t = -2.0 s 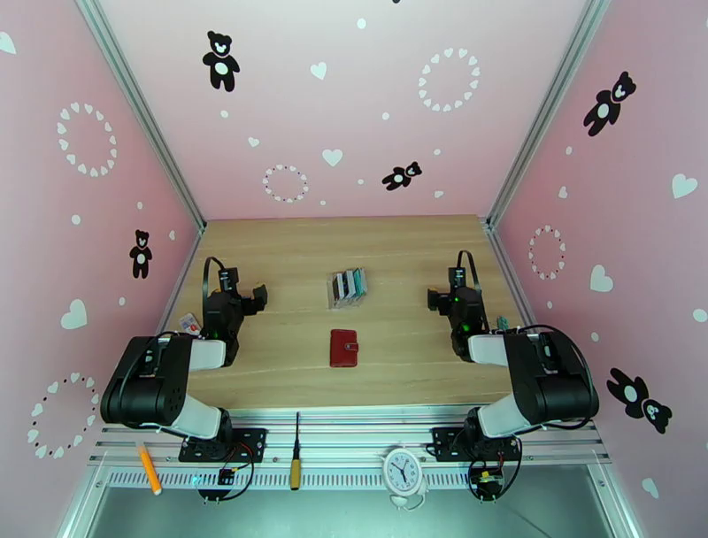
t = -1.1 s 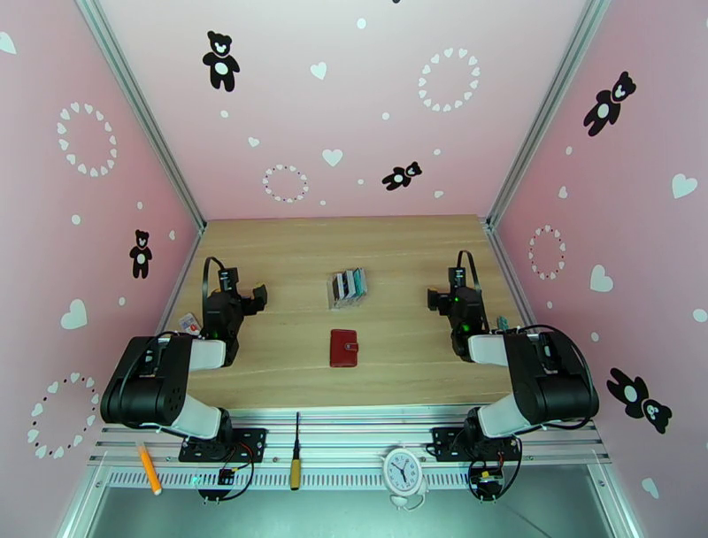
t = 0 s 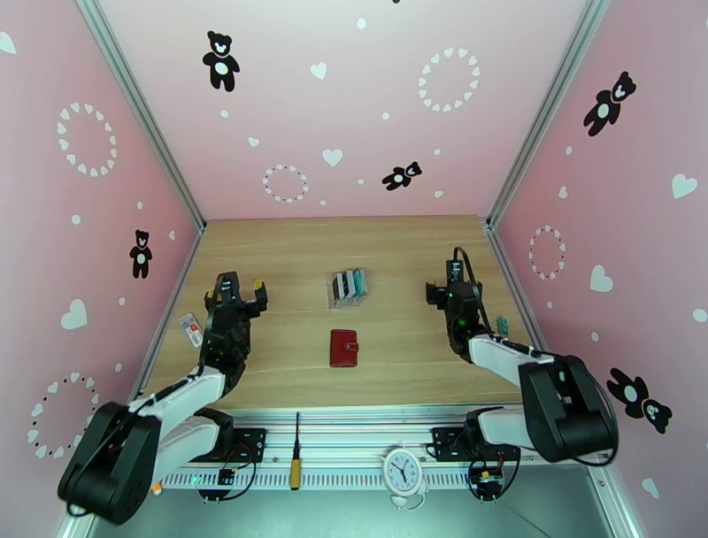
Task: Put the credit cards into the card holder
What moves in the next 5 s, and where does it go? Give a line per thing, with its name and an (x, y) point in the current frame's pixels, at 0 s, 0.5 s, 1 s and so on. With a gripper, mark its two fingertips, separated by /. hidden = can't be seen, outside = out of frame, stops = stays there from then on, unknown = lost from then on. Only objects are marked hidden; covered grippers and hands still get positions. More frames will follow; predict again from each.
left gripper: (209, 291)/(256, 280) (225, 294)/(264, 286) (265, 319)/(294, 330) (290, 325)/(309, 334) (315, 331)/(323, 338) (329, 337)/(330, 342) stops
right gripper: (428, 284)/(473, 284) (426, 278)/(465, 288) (397, 307)/(435, 304) (375, 322)/(404, 322) (353, 338)/(373, 340) (342, 347)/(355, 349) stops

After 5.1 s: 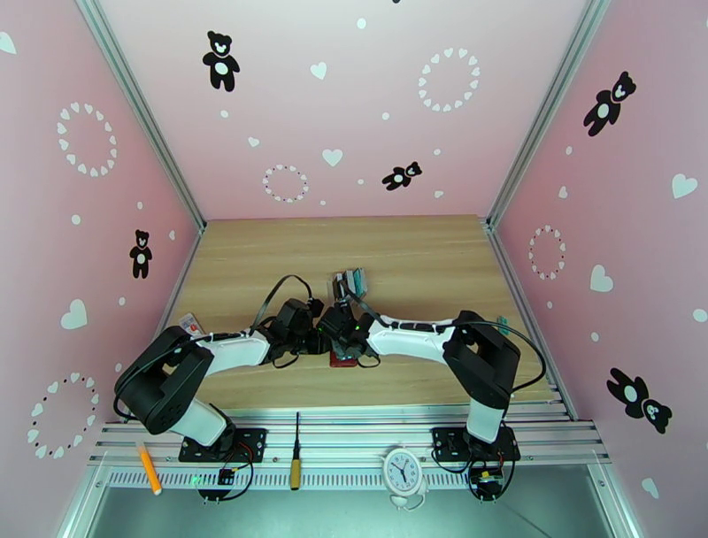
right gripper: (345, 348)/(350, 349) (345, 348)/(348, 349) (345, 348)/(348, 349) (346, 345)/(350, 346) (349, 344)/(353, 345) (353, 342)/(356, 343) (358, 341)/(361, 342) (363, 341)/(367, 342) stops

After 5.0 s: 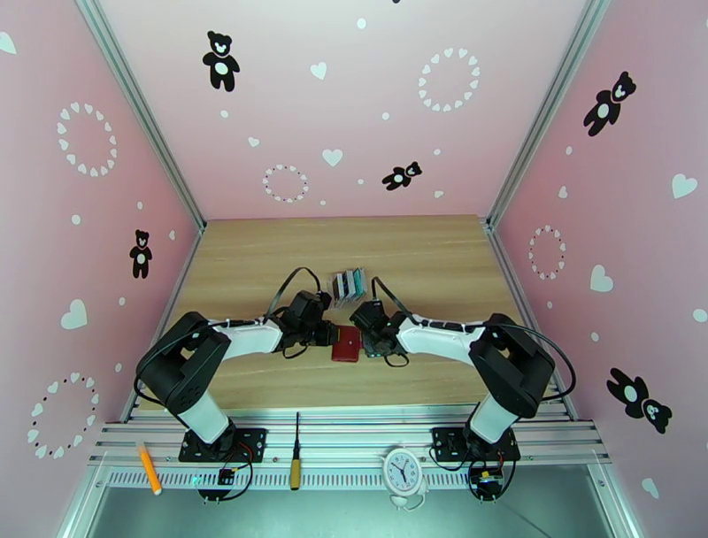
right gripper: (365, 346)/(368, 348) (363, 344)/(367, 346) (361, 339)/(365, 343) (355, 337)/(358, 342) (353, 338)/(356, 343) (354, 338)/(356, 343) (353, 339)/(355, 343) (351, 338)/(353, 342) stops

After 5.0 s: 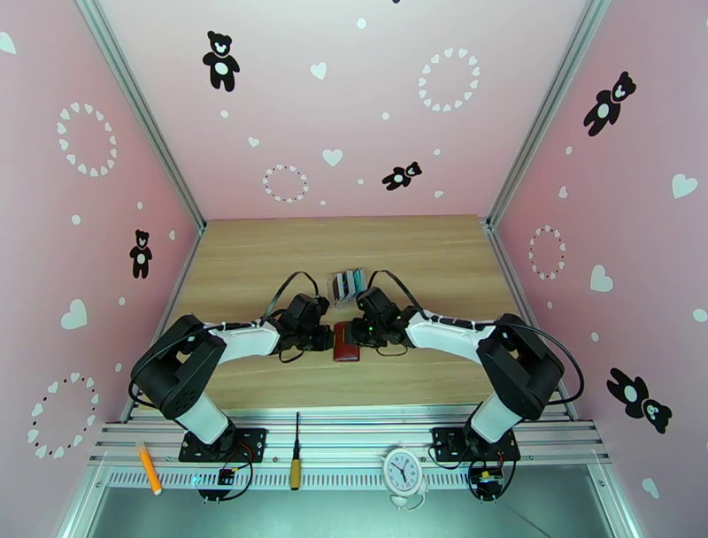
right gripper: (350, 333)/(352, 338) (347, 329)/(350, 334) (347, 327)/(350, 331) (347, 326)/(349, 331) (345, 326)/(347, 330) (342, 325)/(344, 329) (340, 324)/(342, 329) (338, 323)/(341, 328) (339, 323)/(341, 327) (339, 325)/(341, 329) (336, 328)/(338, 333)

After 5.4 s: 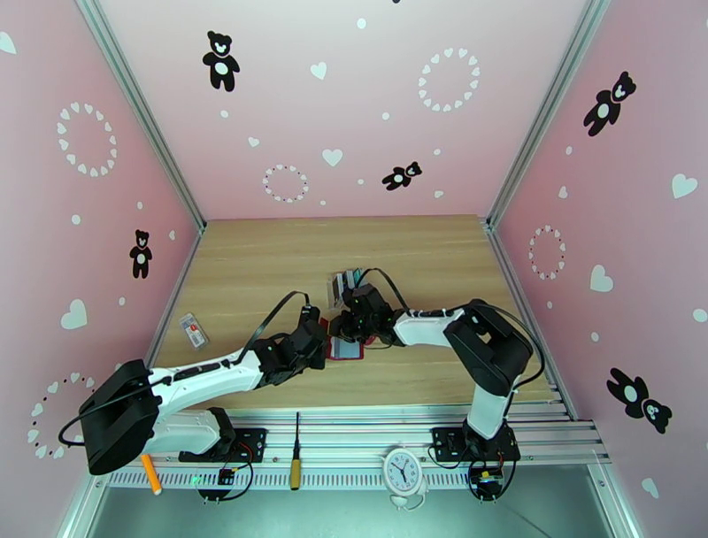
right gripper: (334, 331)/(336, 335) (335, 334)/(337, 339) (335, 334)/(337, 339) (335, 334)/(337, 339) (335, 334)/(337, 339) (335, 333)/(337, 338) (342, 333)/(344, 338) (350, 334)/(352, 339) (350, 334)/(353, 339) (348, 332)/(350, 336) (346, 324)/(348, 329)

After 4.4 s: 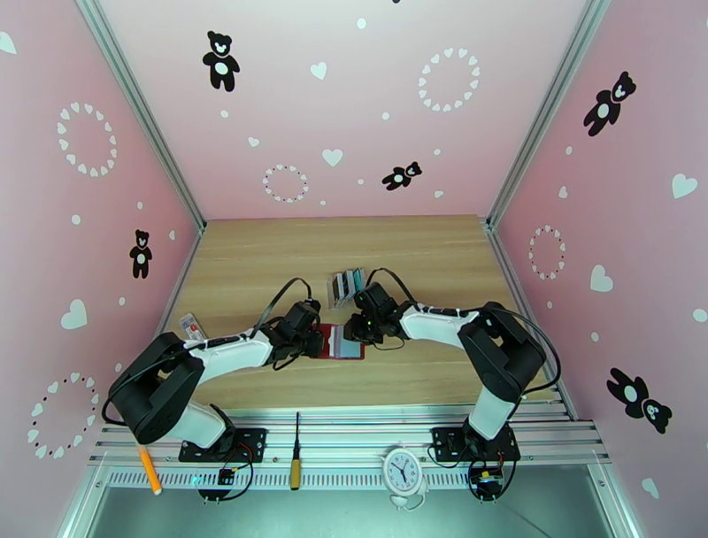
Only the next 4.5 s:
left gripper: (322, 337)/(322, 341) (322, 335)/(322, 340) (324, 335)/(324, 340) (324, 345)/(324, 350) (323, 349)/(323, 354) (324, 350)/(324, 355) (327, 350)/(327, 354) stops
right gripper: (348, 333)/(351, 338) (346, 325)/(348, 330) (345, 320)/(347, 324) (345, 328)/(347, 332) (344, 328)/(347, 332) (342, 328)/(345, 333) (339, 329)/(341, 334) (334, 331)/(336, 335) (330, 330)/(332, 334) (326, 328)/(328, 332)

